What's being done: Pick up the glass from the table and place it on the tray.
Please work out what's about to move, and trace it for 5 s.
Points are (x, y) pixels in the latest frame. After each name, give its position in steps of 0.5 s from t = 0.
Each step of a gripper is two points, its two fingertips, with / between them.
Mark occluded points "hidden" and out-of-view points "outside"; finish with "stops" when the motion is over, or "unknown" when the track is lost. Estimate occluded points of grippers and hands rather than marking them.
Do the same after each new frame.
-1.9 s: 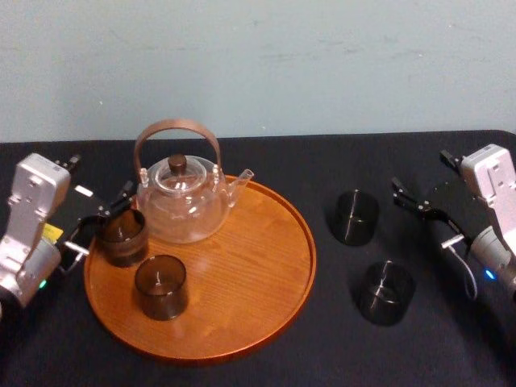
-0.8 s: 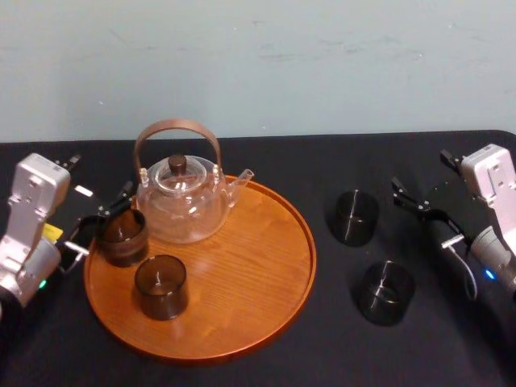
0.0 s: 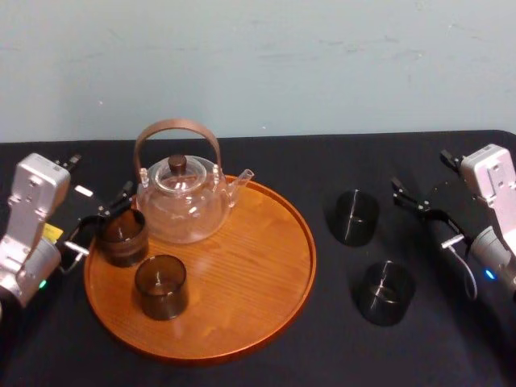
robot's right gripper: (397, 177)/(443, 154) (394, 178)/(439, 156) (405, 196)/(448, 174) (412, 239)/(450, 209) (419, 285)/(449, 246) (414, 315)/(438, 272) (402, 319)/(426, 276) (392, 314)/(416, 273) (384, 309)/(409, 269) (376, 306)/(399, 266) (370, 302)/(393, 262)

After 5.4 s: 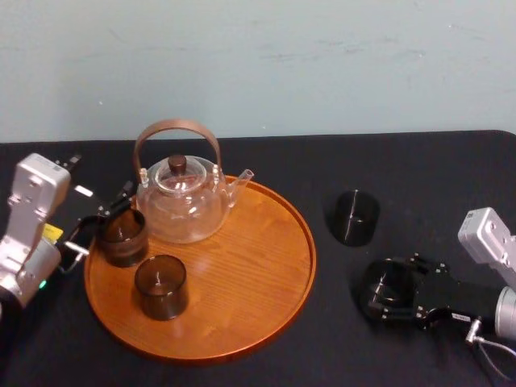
smoky glass cup: (386, 291) (386, 289) (387, 285) (357, 254) (315, 238) (271, 247) (251, 261) (247, 272) (247, 280) (248, 286) (248, 286)
robot's right gripper: (370, 301)/(393, 262) (371, 299)/(392, 263) (370, 294)/(391, 258) (344, 261)/(365, 224) (296, 247)/(317, 209) (251, 260)/(269, 219) (231, 277)/(248, 236) (230, 287)/(247, 247) (232, 296)/(248, 257) (233, 299)/(249, 260) (233, 300)/(250, 260)

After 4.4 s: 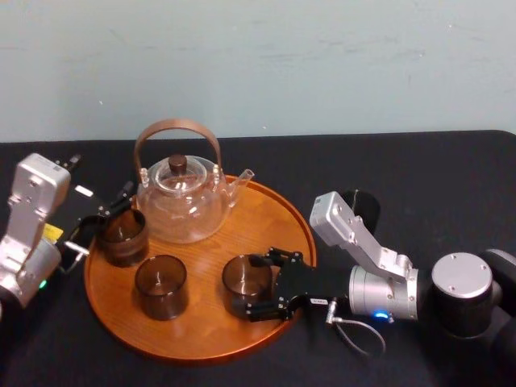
robot's right gripper: (233, 299)/(249, 260) (233, 299)/(249, 260) (232, 301)/(251, 258) (240, 299)/(259, 256) (278, 298)/(296, 254) (320, 294)/(338, 248) (349, 265)/(374, 228) (360, 242)/(391, 214) (360, 238)/(393, 214) (355, 233)/(387, 212) (345, 230)/(377, 208)

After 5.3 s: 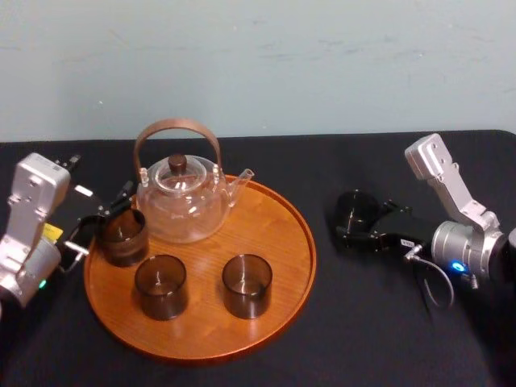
smoky glass cup: (356, 218) (356, 218) (355, 218) (356, 215) (356, 203) (338, 193) (299, 197) (274, 208) (272, 217) (272, 224) (272, 230)
robot's right gripper: (339, 228)/(370, 206) (335, 226)/(366, 203) (337, 224)/(365, 204) (337, 224)/(365, 204) (340, 210)/(368, 188) (323, 199)/(349, 172) (277, 210)/(299, 178) (256, 221)/(277, 190) (255, 230)/(276, 200) (255, 240)/(276, 210) (256, 242)/(277, 211)

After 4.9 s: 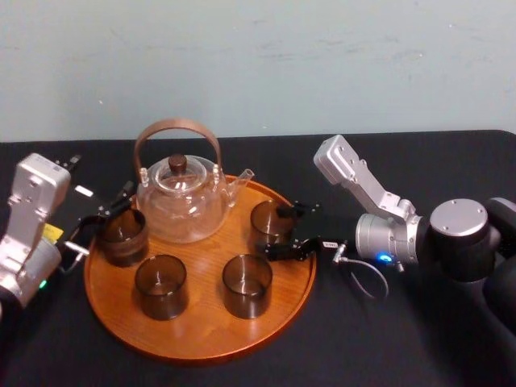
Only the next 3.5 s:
robot's right gripper: (256, 241)/(277, 211) (255, 242)/(278, 209) (259, 244)/(281, 211) (293, 244)/(314, 209) (338, 209)/(367, 177) (380, 189)/(420, 169) (385, 193)/(426, 176) (385, 193)/(426, 176)

